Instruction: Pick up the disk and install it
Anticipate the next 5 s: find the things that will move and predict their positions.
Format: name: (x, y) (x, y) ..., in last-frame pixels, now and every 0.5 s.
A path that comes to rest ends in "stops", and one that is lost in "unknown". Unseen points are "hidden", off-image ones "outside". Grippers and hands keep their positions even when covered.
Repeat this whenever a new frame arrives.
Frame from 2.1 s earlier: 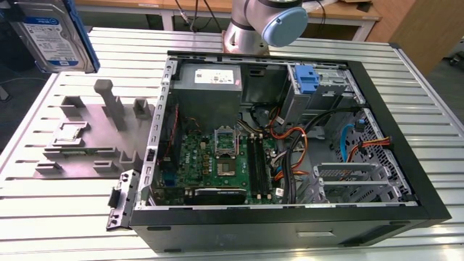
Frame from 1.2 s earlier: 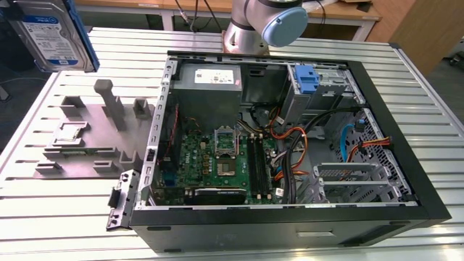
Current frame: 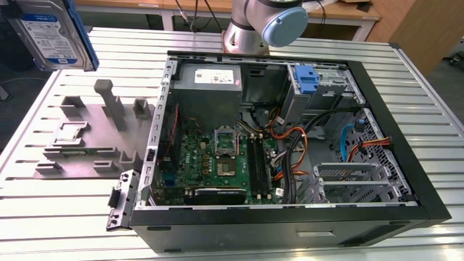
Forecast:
hard disk in blue caddy: (49, 28) (49, 27) (48, 27) (48, 26) (48, 25) (48, 25) (48, 25) (47, 25) (45, 20) (43, 16) (41, 12)

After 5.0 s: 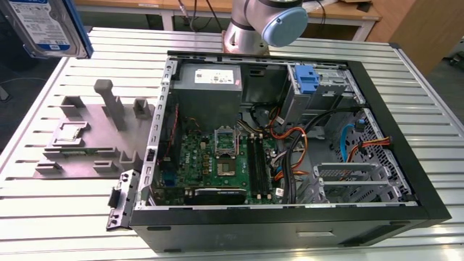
hard disk in blue caddy: (41, 12) (38, 8) (34, 5) (31, 1) (29, 0) (28, 1) (26, 2) (26, 3) (30, 3) stops

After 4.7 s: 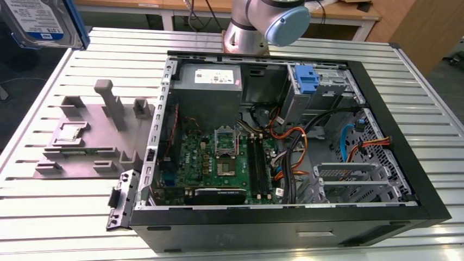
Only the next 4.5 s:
hard disk in blue caddy: (32, 3) (34, 3) (36, 3) (39, 3) (42, 3) (42, 3) (44, 3) (45, 3) stops

